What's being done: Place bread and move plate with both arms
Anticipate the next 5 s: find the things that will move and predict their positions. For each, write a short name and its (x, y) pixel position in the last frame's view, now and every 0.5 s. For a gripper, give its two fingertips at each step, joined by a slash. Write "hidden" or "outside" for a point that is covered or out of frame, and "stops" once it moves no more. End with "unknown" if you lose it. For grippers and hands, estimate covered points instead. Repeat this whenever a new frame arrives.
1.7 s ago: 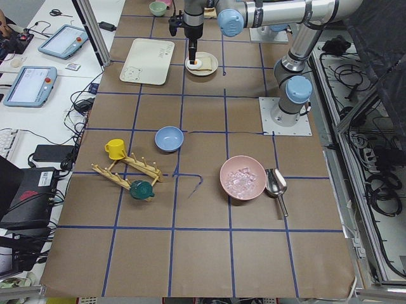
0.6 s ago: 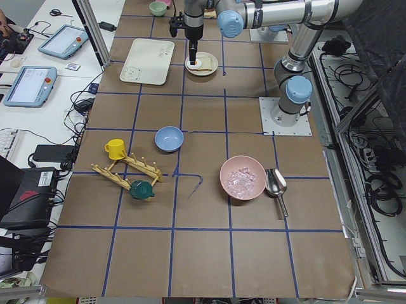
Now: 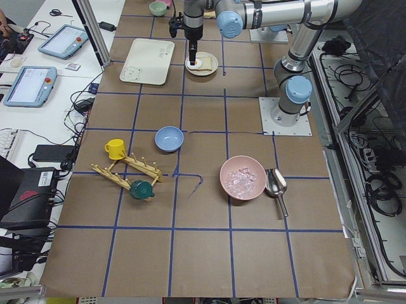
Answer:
robot's right gripper: outside outside outside (189, 5)/outside (196, 5)/outside (203, 8)/(202, 3) (204, 10)/(203, 6) (205, 12)/(204, 7) stops

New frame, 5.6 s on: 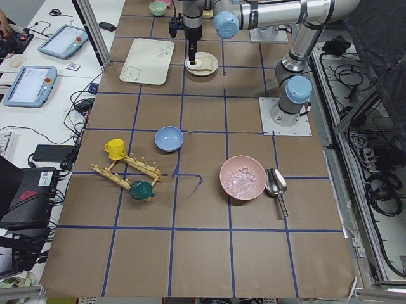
robot's left gripper: (193, 66)/(194, 52) (193, 65)/(194, 52) (193, 65)/(194, 52) (191, 63)/(191, 50) (191, 64)/(192, 51) (191, 65)/(192, 51) (191, 65)/(192, 52) (191, 65)/(191, 52) (191, 66)/(191, 52) (191, 68)/(191, 55) (190, 77)/(191, 63)
robot's right gripper: (203, 4)/(203, 4) outside outside (192, 18)/(192, 18) (198, 47)/(198, 47) (202, 53)/(202, 53) (203, 55)/(203, 54) (198, 55)/(199, 49) (186, 26)/(186, 16) outside outside

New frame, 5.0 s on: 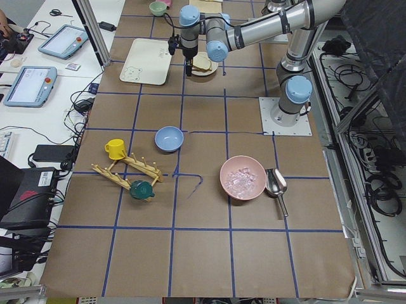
cream round plate: (202, 64) (202, 64) (202, 64) (202, 64) (202, 64) (198, 62) (189, 56) (180, 50) (166, 52) (153, 55) (151, 59)
robot's left gripper: (190, 77)/(190, 63) (188, 77)/(189, 64) (188, 79)/(190, 69) (194, 81)/(194, 73) (195, 81)/(195, 73) (194, 77)/(194, 76) (188, 70)/(189, 69) (180, 62)/(180, 62) (162, 64)/(162, 63) (146, 67)/(146, 67) (143, 69)/(143, 68)

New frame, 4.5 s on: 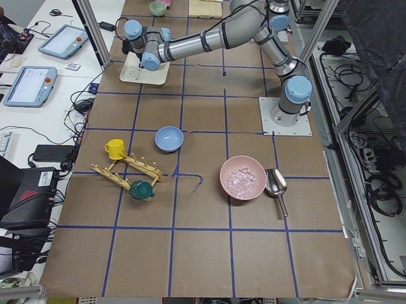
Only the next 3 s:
robot's left gripper: (147, 67)/(147, 66) (143, 69)/(143, 68) (142, 70)/(145, 63) (143, 70)/(147, 56) (151, 66)/(156, 53) (169, 62)/(171, 49) (179, 63)/(179, 50)

